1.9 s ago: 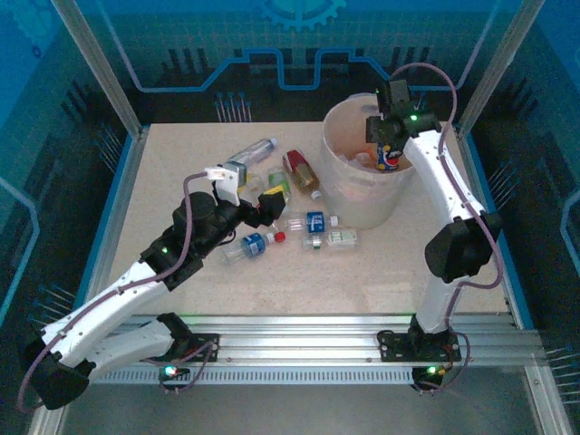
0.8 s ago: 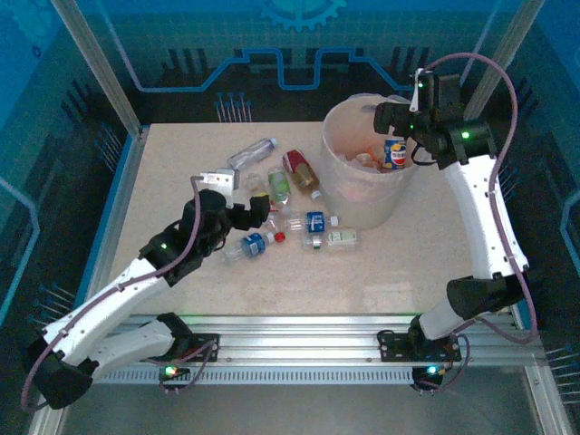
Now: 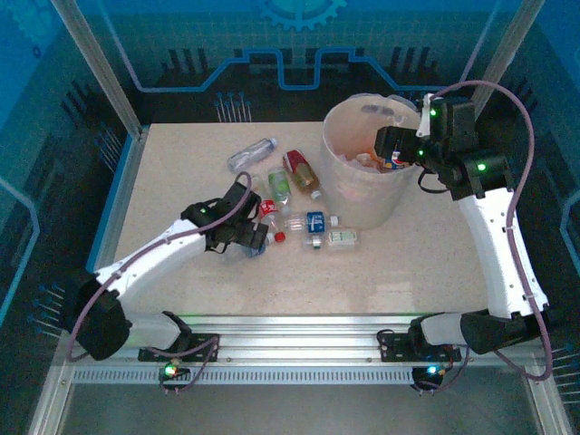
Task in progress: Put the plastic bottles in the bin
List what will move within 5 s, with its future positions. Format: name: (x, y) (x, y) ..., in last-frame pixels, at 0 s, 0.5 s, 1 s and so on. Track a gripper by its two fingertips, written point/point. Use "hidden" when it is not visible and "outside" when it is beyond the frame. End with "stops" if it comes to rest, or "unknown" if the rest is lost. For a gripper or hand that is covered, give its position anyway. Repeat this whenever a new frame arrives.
blue-label water bottle: (248, 247) (248, 247) (249, 245) (250, 246) (251, 243) (261, 220) (287, 191) (297, 183) (301, 180) (321, 167) (366, 140)
robot's left gripper: (225, 222)/(257, 233) (231, 233)/(258, 249) (231, 240)/(256, 257) (237, 247)/(252, 258) (240, 244)/(254, 254) (248, 225)/(263, 234) (284, 191)/(296, 199) (298, 183)/(308, 191) (298, 182)/(309, 191) (289, 176)/(310, 192) (267, 183)/(291, 198)
robot's right gripper: (384, 139)/(422, 144) (384, 141)/(421, 147) (385, 141)/(423, 147) (385, 141)/(423, 147) (384, 142)/(422, 148) (373, 144)/(408, 148) (331, 158)/(358, 153) (301, 158)/(322, 147) (291, 155)/(299, 150) (306, 136)/(313, 132) (364, 92)/(375, 89)

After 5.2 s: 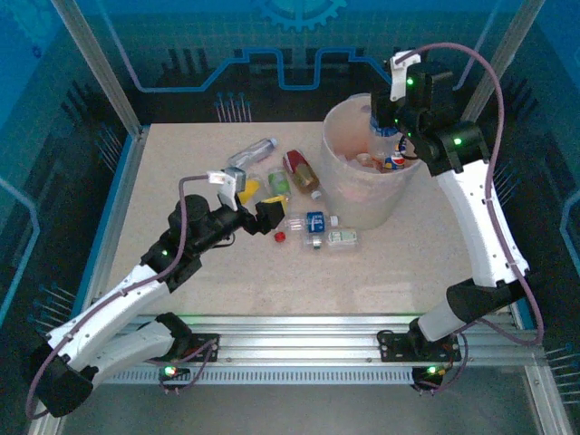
blue-label water bottle: (383, 130) (378, 155) (372, 166) (368, 166) stops
robot's left gripper: (259, 184)/(284, 197) (256, 186)/(283, 197) (257, 187)/(284, 197) (254, 190)/(282, 199) (247, 200)/(277, 201) (241, 212)/(271, 205) (235, 159)/(266, 158) (232, 148)/(259, 155) (231, 151)/(256, 160) (232, 157)/(254, 166) (233, 159)/(245, 164)
robot's right gripper: (379, 96)/(390, 94) (371, 135)/(380, 134) (372, 147)/(384, 147) (369, 145)/(392, 146) (375, 137)/(412, 138) (381, 152)/(418, 156) (383, 153)/(421, 157) (385, 156)/(423, 162) (387, 156)/(424, 163) (385, 157)/(422, 163) (383, 157)/(420, 164)

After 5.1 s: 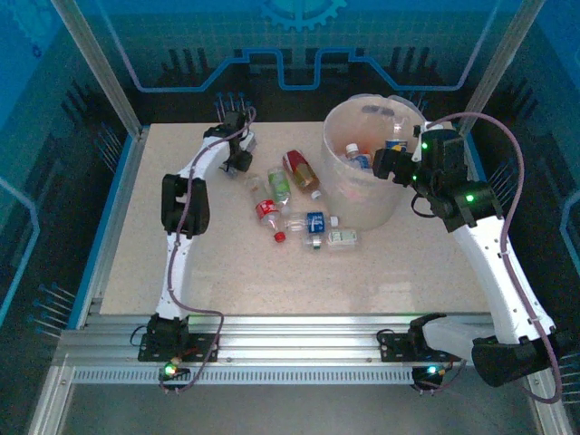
clear bottle with white cap: (241, 154) (221, 115) (254, 137) (286, 160) (297, 163) (310, 147) (353, 114) (360, 119) (354, 133) (348, 139) (345, 140)
robot's left gripper: (231, 160)/(242, 165) (212, 126)/(228, 128) (250, 159)/(263, 159) (291, 174)/(301, 177) (301, 176)/(310, 180) (296, 173)/(314, 180) (276, 176)/(297, 185) (266, 177)/(289, 185) (264, 180)/(289, 187) (261, 185)/(287, 190) (244, 201)/(274, 200)
robot's right gripper: (382, 157)/(419, 164) (372, 157)/(407, 162) (343, 148)/(370, 148) (301, 155)/(325, 152) (285, 151)/(303, 149) (292, 143)/(304, 142) (347, 88)/(365, 86) (351, 99)/(369, 99) (342, 130)/(362, 134) (348, 121)/(381, 126) (365, 124)/(402, 128)

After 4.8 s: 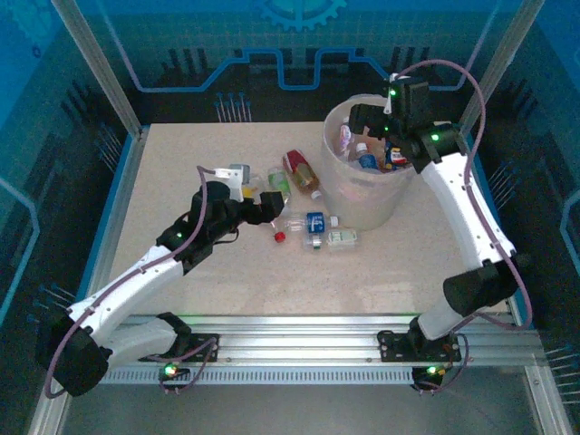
cola bottle with red cap: (266, 207) (266, 207) (266, 207) (266, 207) (264, 208) (254, 212) (245, 214) (252, 201) (276, 200) (288, 201) (309, 175)
robot's left gripper: (252, 192)/(280, 194) (239, 213)/(270, 208) (242, 219)/(272, 212) (238, 211)/(267, 202) (242, 212)/(269, 202) (241, 220)/(264, 210) (239, 224)/(254, 217) (244, 200)/(260, 198) (280, 198)/(293, 206) (293, 200)/(304, 211) (293, 199)/(307, 212)
robot's right gripper: (358, 116)/(395, 120) (375, 147)/(413, 151) (376, 177)/(414, 179) (361, 209)/(399, 204) (361, 207)/(399, 203) (360, 206)/(397, 203) (354, 202)/(391, 199) (339, 183)/(375, 178) (299, 163)/(328, 158) (285, 166)/(311, 162) (286, 167)/(301, 165)

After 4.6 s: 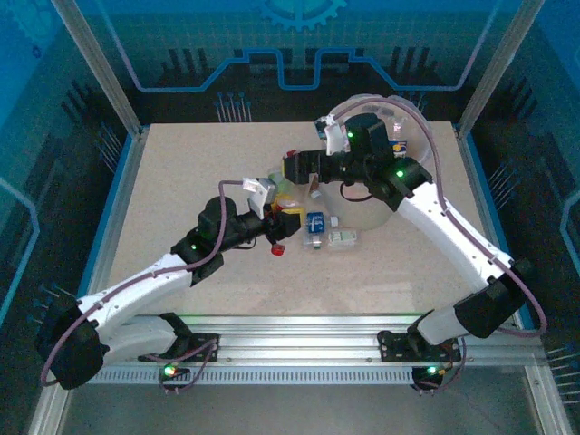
cola bottle with red cap: (289, 201) (313, 168) (338, 136) (354, 120) (357, 130) (360, 141) (361, 149) (360, 153) stops
robot's left gripper: (293, 200)/(304, 210) (292, 197)/(310, 214) (279, 190)/(301, 210) (255, 191)/(282, 207) (247, 191)/(276, 203) (245, 194)/(275, 203) (245, 196)/(276, 204) (246, 197)/(277, 205) (242, 196)/(274, 201) (243, 198)/(276, 197) (245, 198)/(276, 192)
robot's right gripper: (284, 166)/(308, 163) (287, 165)/(301, 163) (311, 118)/(330, 112) (371, 71)/(399, 68) (370, 97)/(394, 96) (361, 124)/(382, 126) (360, 136)/(379, 138) (352, 135)/(373, 136) (360, 123)/(394, 124) (372, 133)/(411, 133) (377, 144)/(417, 142)

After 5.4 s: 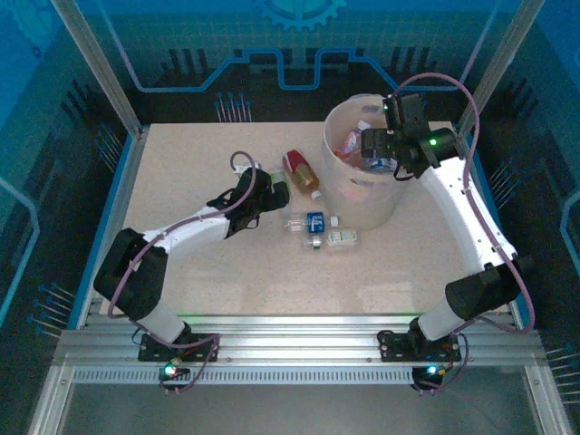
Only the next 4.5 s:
green-label bottle: (280, 189) (280, 189) (280, 189) (280, 189) (270, 190) (265, 192) (267, 172) (288, 171) (303, 175) (310, 179)
robot's left gripper: (251, 197)/(280, 190) (257, 194)/(284, 188) (263, 191)/(290, 185) (263, 194)/(290, 190) (258, 196)/(277, 193) (255, 199)/(270, 197) (251, 172)/(268, 171) (285, 175)/(300, 179) (305, 178)/(319, 186) (307, 180)/(320, 188)
robot's right gripper: (372, 143)/(410, 143) (377, 144)/(417, 143) (393, 140)/(436, 141) (393, 142)/(436, 143) (390, 143)/(432, 143) (384, 144)/(426, 145) (371, 146)/(409, 147) (333, 146)/(361, 145) (299, 159)/(325, 155) (300, 157)/(316, 155)

